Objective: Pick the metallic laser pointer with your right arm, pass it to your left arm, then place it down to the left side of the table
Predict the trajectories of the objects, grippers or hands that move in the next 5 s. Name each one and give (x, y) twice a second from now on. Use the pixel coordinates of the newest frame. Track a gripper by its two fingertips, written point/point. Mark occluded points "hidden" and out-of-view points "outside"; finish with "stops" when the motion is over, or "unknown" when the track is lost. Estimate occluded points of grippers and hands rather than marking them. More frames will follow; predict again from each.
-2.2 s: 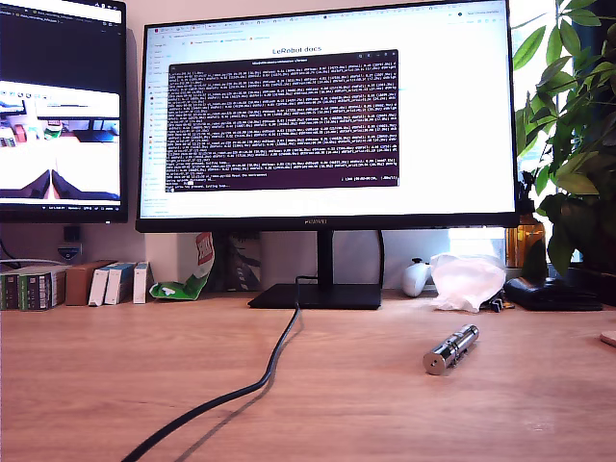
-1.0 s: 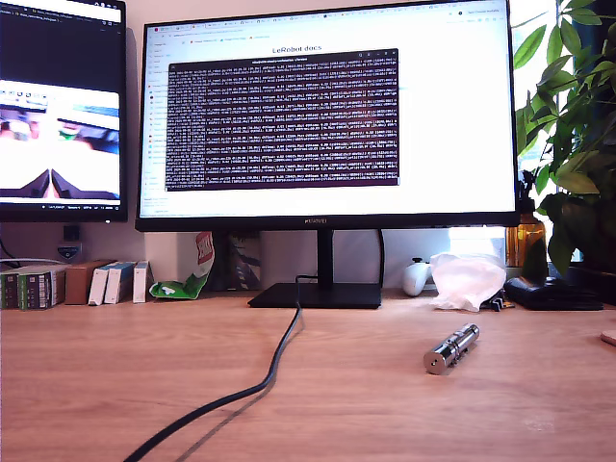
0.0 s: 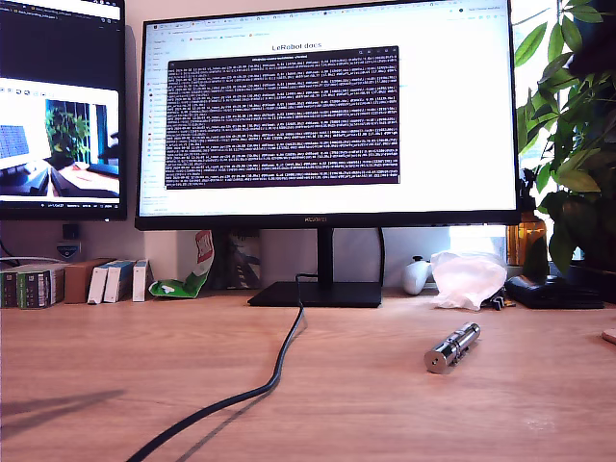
metallic laser pointer: (452, 348) (452, 348) (452, 348) (452, 348) (452, 348) (453, 348) (453, 346) (452, 347) (446, 347) (439, 347) (432, 347)
right gripper: outside (491, 123)/(497, 128) (475, 224)/(482, 227) (465, 285)/(482, 292) (442, 316)/(475, 331) (443, 328)/(466, 338) (447, 336)/(457, 340) (442, 338)/(456, 345) (436, 333)/(449, 339) (430, 326)/(441, 331) (425, 319)/(433, 322)

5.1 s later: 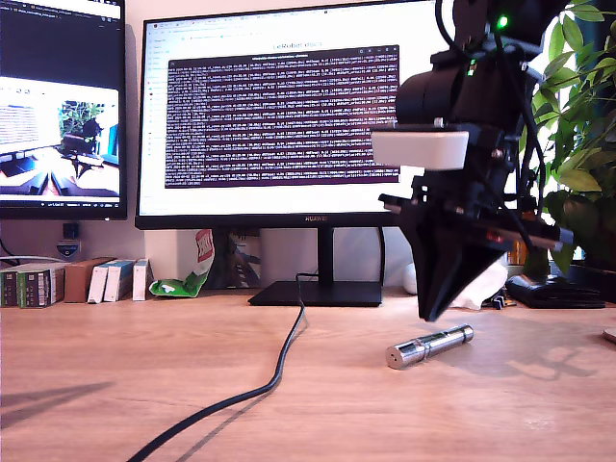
metallic laser pointer: (430, 346) (430, 346) (430, 346) (430, 346) (429, 346) (428, 345) (421, 340) (390, 250) (300, 144) (296, 10) (293, 9)
right gripper: (423, 318)/(431, 320) (415, 313)/(434, 322) (409, 309)/(437, 322) (408, 309)/(436, 325) (410, 322)/(433, 336) (412, 334)/(430, 346) (408, 339)/(421, 351) (380, 246)/(383, 257) (290, 130)/(288, 142) outside outside

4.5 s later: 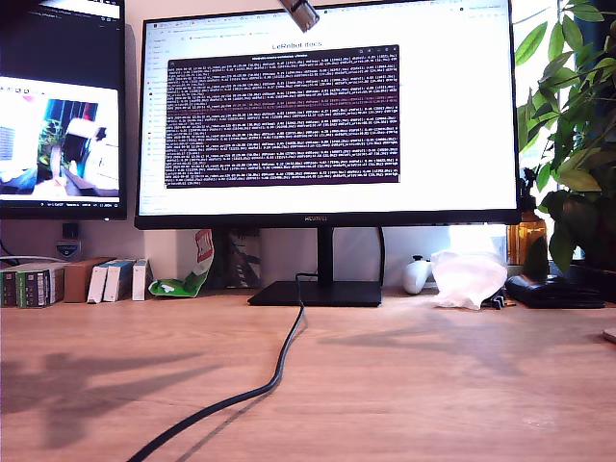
metallic laser pointer: (296, 10) (293, 9) (281, 5) (275, 3) (275, 3) (274, 3) (273, 4) (234, 20) (182, 68) (156, 110) (140, 145)
left gripper: outside outside outside outside outside outside outside (210, 0)/(199, 5) (189, 27)/(182, 38) (173, 68)/(165, 82) (163, 110)/(154, 123)
right gripper: outside outside outside outside outside outside outside (258, 1)/(266, 20) (302, 34)/(309, 48) (375, 56)/(382, 65) (452, 65)/(459, 72)

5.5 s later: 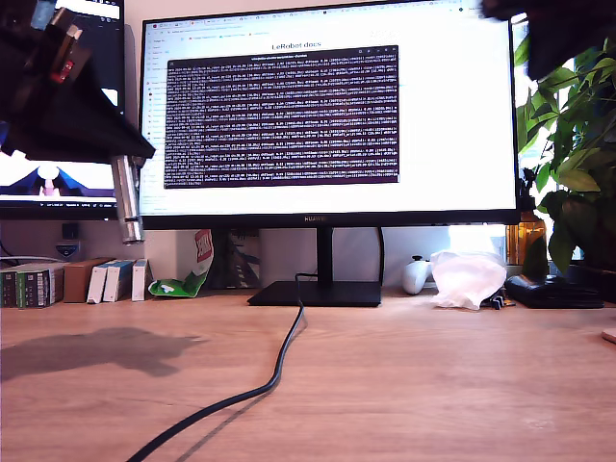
metallic laser pointer: (124, 179) (123, 218) (100, 297) (71, 326) (72, 340) (76, 344) stops
left gripper: (154, 152)/(142, 164) (156, 199)/(140, 204) (140, 281)/(125, 291) (120, 319)/(103, 328) (114, 327)/(96, 332) (120, 289)/(104, 297) (61, 294)/(53, 295) (73, 269)/(66, 269) (106, 233)/(99, 234) outside outside

